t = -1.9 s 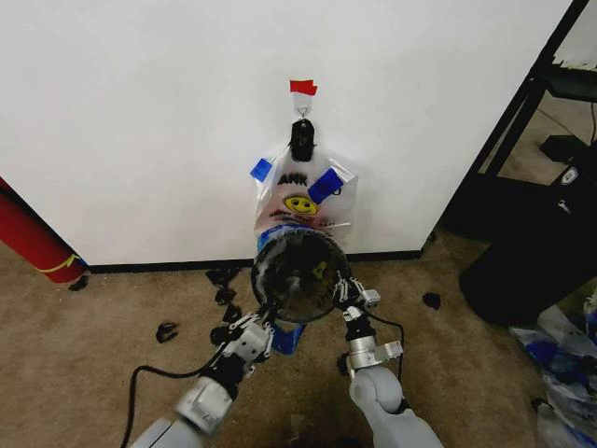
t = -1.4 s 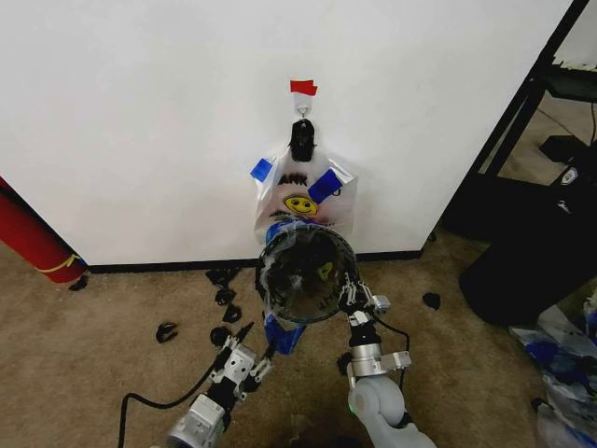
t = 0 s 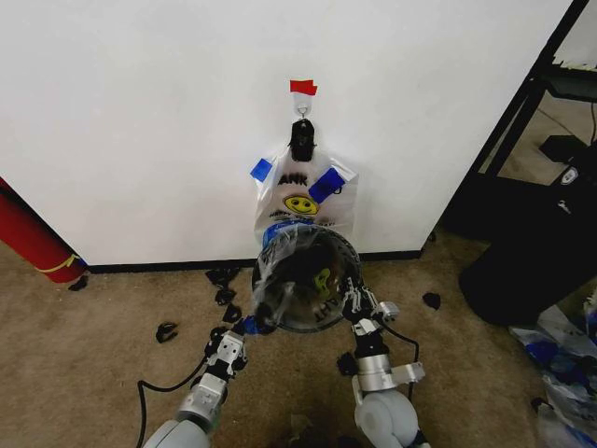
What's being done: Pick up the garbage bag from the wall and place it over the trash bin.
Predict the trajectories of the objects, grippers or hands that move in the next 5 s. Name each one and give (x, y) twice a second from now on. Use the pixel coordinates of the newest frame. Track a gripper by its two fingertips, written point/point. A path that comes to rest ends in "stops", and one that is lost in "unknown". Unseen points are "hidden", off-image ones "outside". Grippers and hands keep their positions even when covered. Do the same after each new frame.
red trash bin with black rim: (306, 276) (313, 279) (313, 280) (312, 280) (305, 282) (306, 283) (307, 283) (307, 287) (315, 292) (319, 317) (321, 341)
translucent smiley garbage bag with blue tape: (304, 278) (310, 282) (311, 283) (310, 283) (304, 286) (304, 287) (305, 287) (306, 290) (312, 296) (317, 323) (322, 352)
robot's left gripper: (241, 321)/(241, 321) (242, 316)/(250, 320) (252, 310)/(274, 332) (244, 290)/(280, 314) (225, 273)/(262, 287) (234, 281)/(248, 286) (246, 285)/(246, 285) (243, 277)/(243, 277) (240, 273)/(256, 284) (236, 251)/(268, 278) (264, 269)/(288, 308)
robot's right gripper: (351, 266)/(351, 266) (357, 270)/(357, 270) (362, 267)/(362, 267) (363, 270)/(363, 270) (349, 271)/(349, 271) (350, 272)/(350, 272) (351, 272)/(351, 272) (349, 274)/(349, 274) (360, 278)/(360, 278) (363, 295)/(363, 295) (359, 311)/(359, 311)

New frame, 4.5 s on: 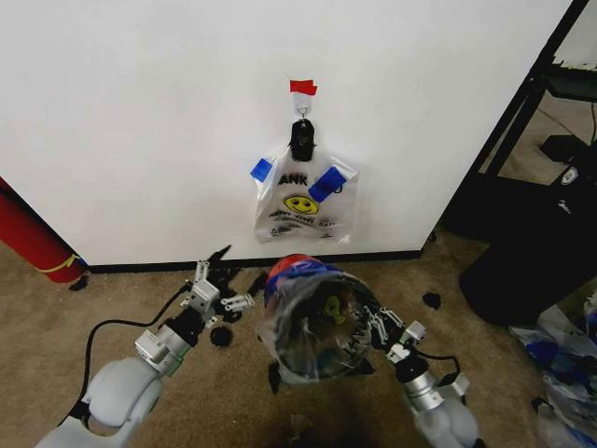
red trash bin with black rim: (319, 317) (321, 341) (319, 346) (316, 348) (323, 320) (345, 286) (340, 279) (332, 284) (330, 284) (335, 286) (333, 313)
translucent smiley garbage bag with blue tape: (317, 323) (322, 352) (321, 359) (319, 360) (321, 325) (345, 287) (340, 280) (334, 284) (332, 284) (336, 286) (332, 312)
robot's left gripper: (236, 251)/(268, 278) (264, 269)/(288, 308) (273, 279)/(292, 317) (264, 271)/(285, 306) (241, 247)/(271, 275) (266, 291)/(289, 327) (258, 287)/(284, 317) (245, 278)/(273, 303) (252, 286)/(278, 315) (211, 291)/(238, 313) (189, 301)/(223, 313)
robot's right gripper: (363, 295)/(363, 295) (359, 311)/(359, 311) (355, 314)/(355, 315) (349, 314)/(349, 314) (362, 292)/(362, 292) (389, 280)/(389, 280) (387, 276)/(387, 276) (376, 285)/(376, 285) (375, 283)/(375, 283) (376, 290)/(376, 290) (367, 310)/(367, 310)

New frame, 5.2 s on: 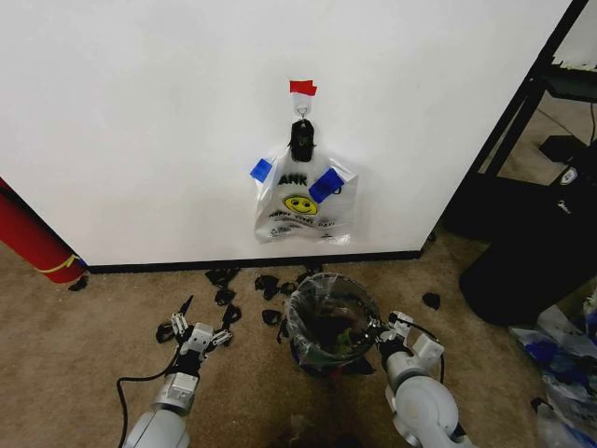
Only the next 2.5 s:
robot's left gripper: (192, 298)/(227, 310) (193, 297)/(229, 309) (194, 293)/(231, 306) (190, 242)/(238, 248) (190, 231)/(240, 241) (173, 240)/(223, 246)
robot's right gripper: (369, 314)/(369, 314) (372, 328)/(370, 327) (387, 315)/(368, 311) (447, 272)/(394, 284) (483, 271)/(424, 273) (477, 283)/(419, 283)

